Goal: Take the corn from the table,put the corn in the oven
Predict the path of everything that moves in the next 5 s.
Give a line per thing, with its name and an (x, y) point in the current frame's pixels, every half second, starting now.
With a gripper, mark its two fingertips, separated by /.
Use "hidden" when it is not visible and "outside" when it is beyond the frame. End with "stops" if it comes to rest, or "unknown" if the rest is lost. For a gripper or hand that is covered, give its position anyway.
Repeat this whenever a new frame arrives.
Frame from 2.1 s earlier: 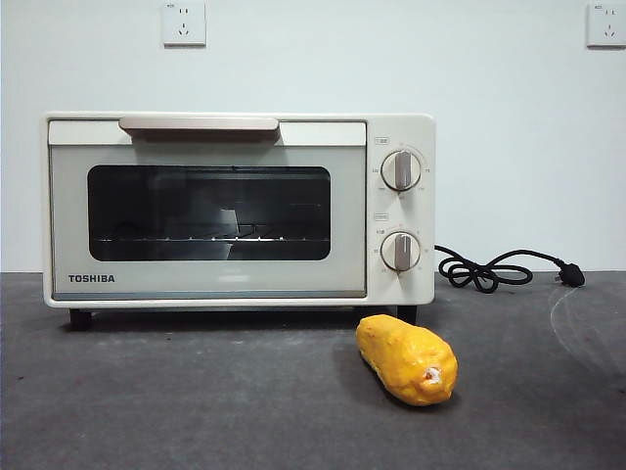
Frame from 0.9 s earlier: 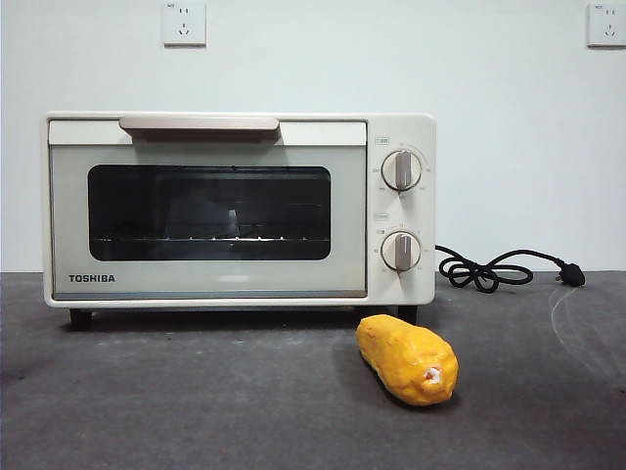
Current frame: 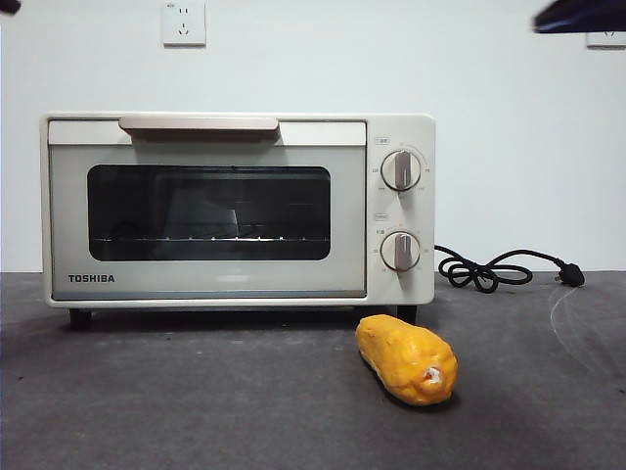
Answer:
yellow corn cob: (407, 359) (407, 359) (407, 359) (407, 359) (407, 359) (389, 360) (291, 263) (265, 91) (305, 2) hidden hidden
left gripper: (16, 12)/(20, 5) outside outside outside outside outside outside outside (175, 19)/(179, 16) (185, 68)/(189, 63) (191, 110)/(198, 107)
right gripper: (534, 20)/(535, 29) (409, 44)/(460, 109) (364, 143)/(461, 192) (355, 283)/(469, 304) (346, 344)/(456, 362) (363, 346)/(413, 343) (267, 239)/(328, 242) (211, 125)/(284, 132) outside outside outside

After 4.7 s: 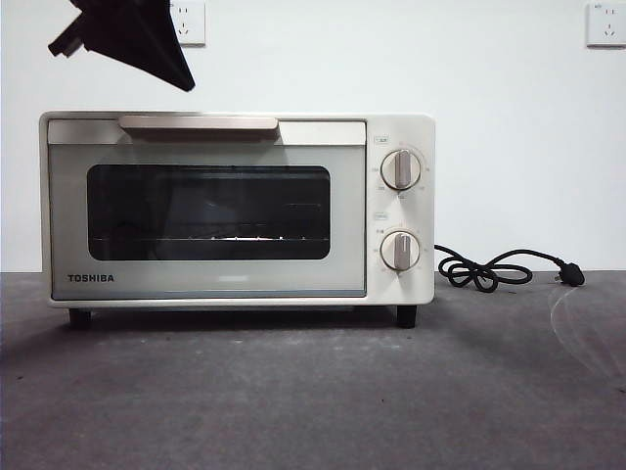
yellow corn cob: hidden hidden hidden hidden hidden hidden (224, 23) (186, 104) (192, 209) (202, 220) (198, 225)
oven door with glass window: (207, 209) (207, 209) (202, 210) (196, 213) (192, 272) (191, 328) stops
left gripper: (188, 90)/(194, 85) (194, 123)/(200, 120) (190, 134)/(197, 131) (188, 144)/(195, 140) (200, 133)/(208, 129) outside outside outside outside outside outside
right gripper: outside outside outside outside outside outside outside (176, 105)/(206, 101) (188, 213)/(203, 206) (196, 223)/(209, 214) (186, 230)/(208, 216)

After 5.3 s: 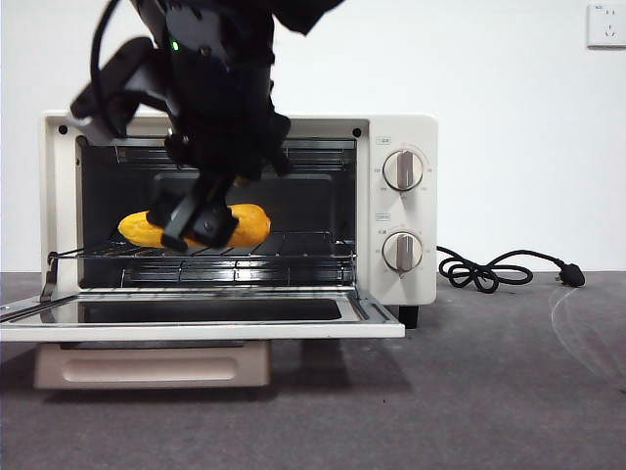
yellow corn cob: (196, 227) (195, 227) (195, 227) (195, 227) (195, 227) (195, 227) (195, 227) (195, 227) (196, 223) (203, 212) (211, 219)
oven door with glass window: (191, 328) (191, 328) (191, 328) (191, 328) (191, 328) (191, 328) (191, 328) (191, 328) (192, 309) (198, 245) (205, 213)
left gripper: outside outside outside outside (52, 16)/(65, 6) outside outside outside outside outside (48, 127)/(51, 121)
right gripper: (181, 234)/(207, 217) (158, 136)/(199, 102) outside outside (345, 26)/(355, 30) (410, 42)/(418, 47) (424, 26)/(433, 33) stops

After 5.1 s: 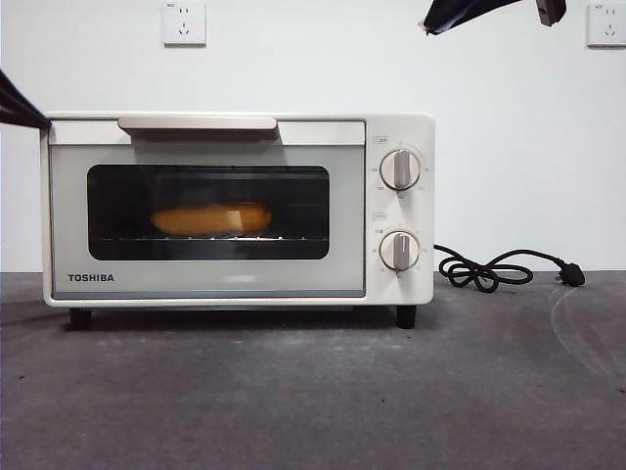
left gripper: (48, 127)/(51, 121) (50, 116)/(53, 113) (45, 82)/(48, 78) outside outside outside outside outside outside outside outside
right gripper: (423, 26)/(431, 33) (423, 26)/(431, 33) (423, 27)/(432, 34) (428, 33)/(437, 40) (437, 46)/(446, 52) (437, 52)/(446, 58) (419, 43)/(428, 51) (412, 38)/(421, 46) (416, 41)/(424, 49) stops

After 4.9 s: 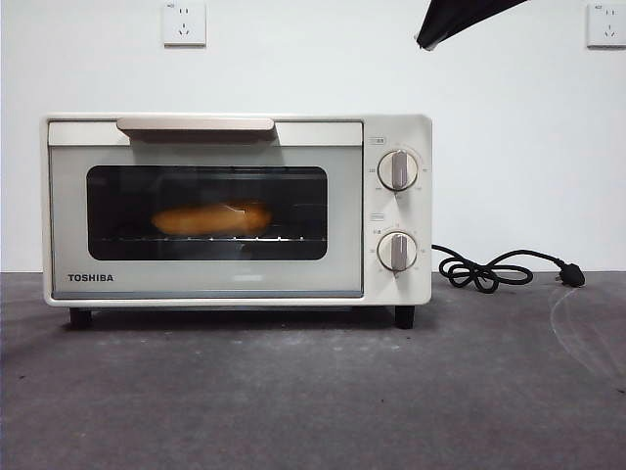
right gripper: (417, 41)/(425, 49) (416, 41)/(425, 49) (416, 41)/(425, 49) (416, 41)/(425, 49) (417, 41)/(425, 49) (431, 49)/(439, 56) (524, 84)/(531, 90) outside outside outside outside

